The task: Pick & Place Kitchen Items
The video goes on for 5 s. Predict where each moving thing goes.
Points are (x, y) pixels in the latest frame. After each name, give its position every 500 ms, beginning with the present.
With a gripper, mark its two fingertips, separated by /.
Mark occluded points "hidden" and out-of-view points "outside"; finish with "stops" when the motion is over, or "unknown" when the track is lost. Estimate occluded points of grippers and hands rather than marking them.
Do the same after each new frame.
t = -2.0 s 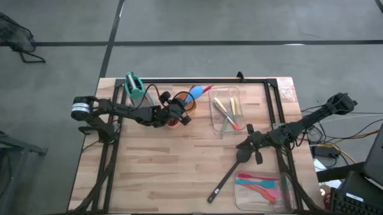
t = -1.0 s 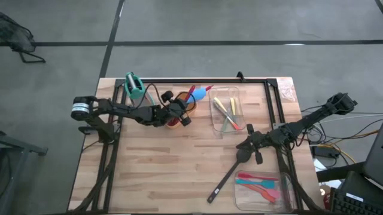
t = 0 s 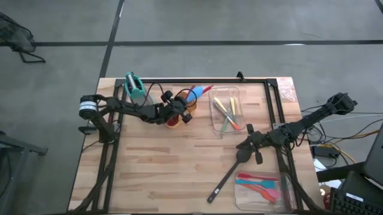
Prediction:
robot's left gripper: (185, 99)/(186, 100) (186, 101)/(188, 103) (186, 101)/(187, 103) (187, 103)/(188, 105) (185, 102)/(188, 107) (187, 102)/(192, 109) (190, 120)/(193, 129) (188, 143)/(189, 152) (186, 149)/(186, 159) stops
robot's right gripper: (236, 147)/(236, 147) (236, 147)/(236, 147) (236, 147)/(236, 147) (236, 147)/(236, 147) (236, 147)/(236, 147) (236, 147)/(236, 147) (236, 146)/(236, 146) (232, 149)/(232, 149) (234, 153)/(233, 147) (239, 161)/(235, 154) (238, 168)/(233, 160)

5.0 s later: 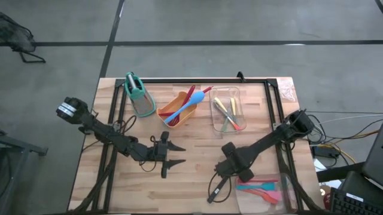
black slotted spoon: (230, 173) (228, 171) (223, 167) (221, 165) (217, 162) (207, 149) (194, 125) (182, 100) (177, 105) stops
clear tray of colorful spatulas: (264, 194) (263, 193) (263, 189) (259, 187) stops
robot's left gripper: (185, 150)/(186, 160) (186, 150)/(186, 160) (186, 150)/(186, 160) (186, 150)/(186, 160) (186, 150)/(186, 160) (185, 151)/(185, 161) (177, 168)/(175, 179) (172, 178)/(168, 189) stops
robot's right gripper: (238, 168)/(233, 160) (238, 167)/(234, 160) (234, 160)/(232, 158) (232, 159)/(231, 157) (232, 156)/(231, 153) (222, 147)/(221, 145) (202, 117)/(201, 115) (195, 96)/(194, 93) (187, 99)/(186, 97) (188, 101)/(186, 99) (190, 104)/(187, 100)

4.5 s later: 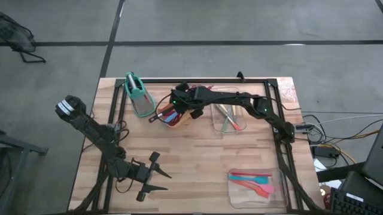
robot's left gripper: (171, 178)/(168, 190) (171, 178)/(168, 190) (171, 178)/(168, 190) (171, 177)/(168, 189) (174, 169)/(173, 176) (183, 155)/(183, 155) (168, 140)/(168, 140) (156, 134)/(156, 135) (152, 133)/(152, 133) (149, 132)/(149, 133) (148, 129)/(148, 129)
robot's right gripper: (188, 101)/(186, 99) (190, 104)/(187, 100) (193, 105)/(190, 98) (194, 115)/(192, 108) (192, 122)/(192, 122) (205, 143)/(205, 143) (235, 138)/(235, 138) (245, 136)/(245, 135) (250, 136)/(250, 136) (251, 136)/(251, 136) (253, 134)/(253, 133)

